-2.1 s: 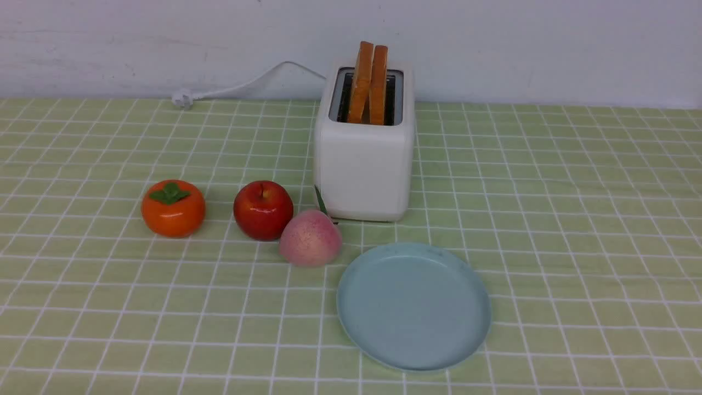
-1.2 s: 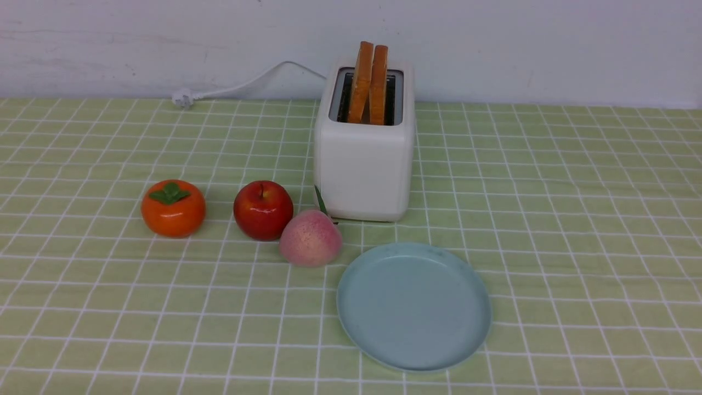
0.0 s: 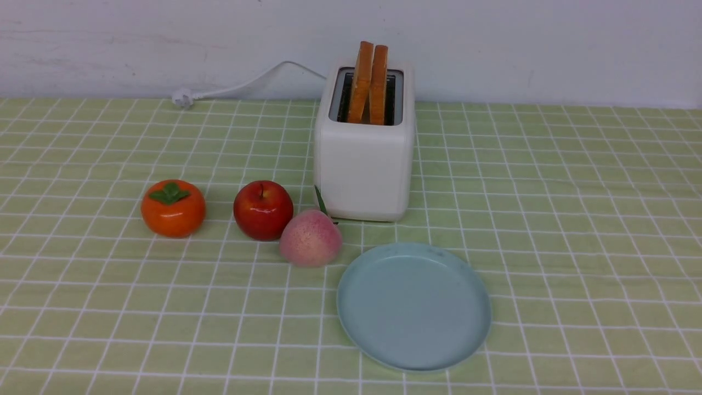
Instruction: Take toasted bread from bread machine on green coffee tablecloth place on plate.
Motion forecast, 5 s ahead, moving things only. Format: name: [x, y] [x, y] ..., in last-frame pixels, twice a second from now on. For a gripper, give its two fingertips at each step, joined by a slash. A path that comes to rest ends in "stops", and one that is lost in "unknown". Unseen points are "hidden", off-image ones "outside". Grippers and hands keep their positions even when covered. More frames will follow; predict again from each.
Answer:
robot's left gripper: outside outside outside/[6, 358] outside [76, 243]/[76, 243] [258, 143]/[265, 144] [327, 113]/[363, 118] [338, 97]/[365, 101] [354, 98]/[379, 102] [355, 79]/[378, 82] [357, 74]/[370, 75]
robot's right gripper: outside outside outside outside outside [699, 280]/[701, 279] [682, 276]/[684, 275] [700, 234]/outside outside outside [701, 209]/outside

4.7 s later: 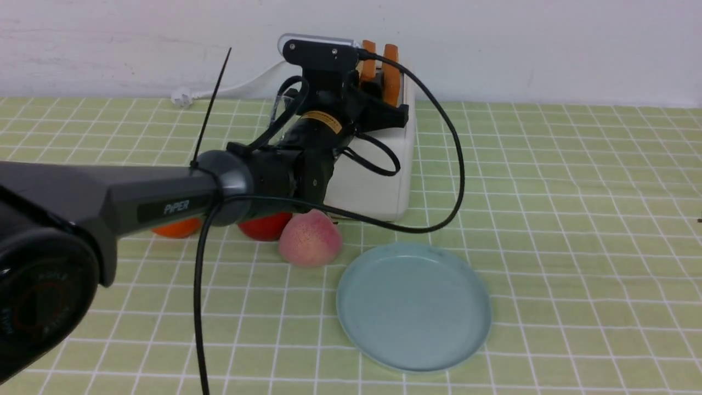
slice of toast: [364, 90] [358, 77] [376, 95] [419, 182] [453, 285] [435, 304] [411, 321] stops
slice of toast: [388, 93] [388, 93] hidden hidden [388, 93] [388, 93] [388, 93] [388, 93] [388, 93] [389, 92] [429, 110]
light blue plate: [414, 306] [414, 306] [414, 306] [414, 306] [412, 314] [410, 325] stops
robot's left gripper: [362, 76]/[385, 79] [359, 72]/[366, 72] outside [436, 200]/[446, 201] [450, 246]/[459, 245] [399, 248]/[444, 245] [323, 237]/[338, 238] [233, 240]/[233, 240] [139, 330]/[139, 330] stops
robot's right gripper: outside [701, 209]/outside [683, 235]/[685, 235] [693, 354]/[695, 353] outside outside outside [555, 205]/[557, 204] [390, 95]/[413, 94] [374, 85]/[401, 85] [391, 46]/[402, 46]

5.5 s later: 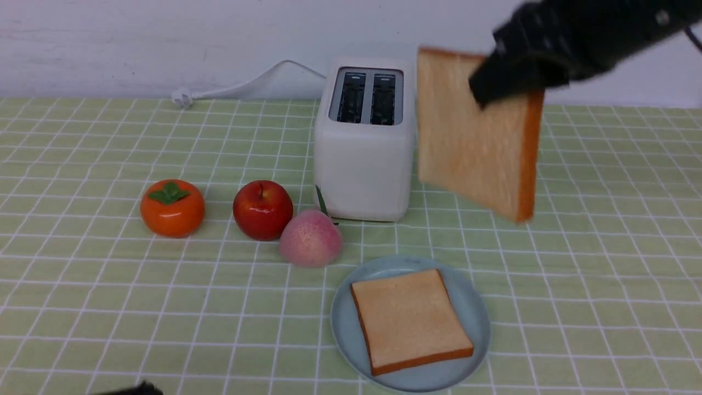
slice of toast: [479, 133] [427, 240] [404, 308] [417, 318] [418, 325] stops
robot's left gripper: [154, 394]/[154, 394] outside outside outside outside outside outside outside outside outside outside
robot's right gripper: [477, 97]/[488, 95] [398, 264]/[407, 264] [406, 263]/[419, 266] [508, 234]/[542, 233] outside outside outside outside stops

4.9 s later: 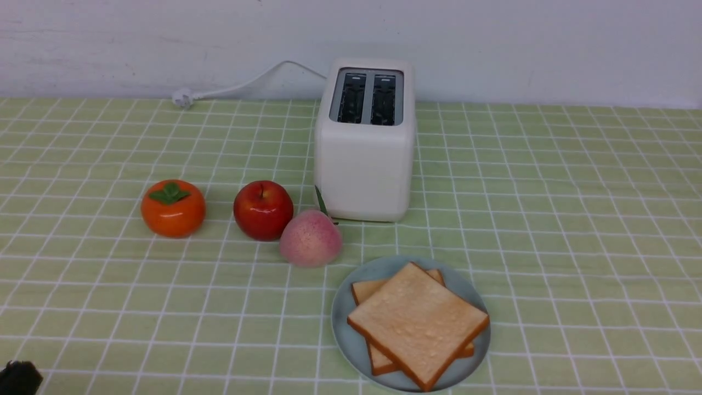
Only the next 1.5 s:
robot's left gripper: [31, 375]/[31, 375] outside stops

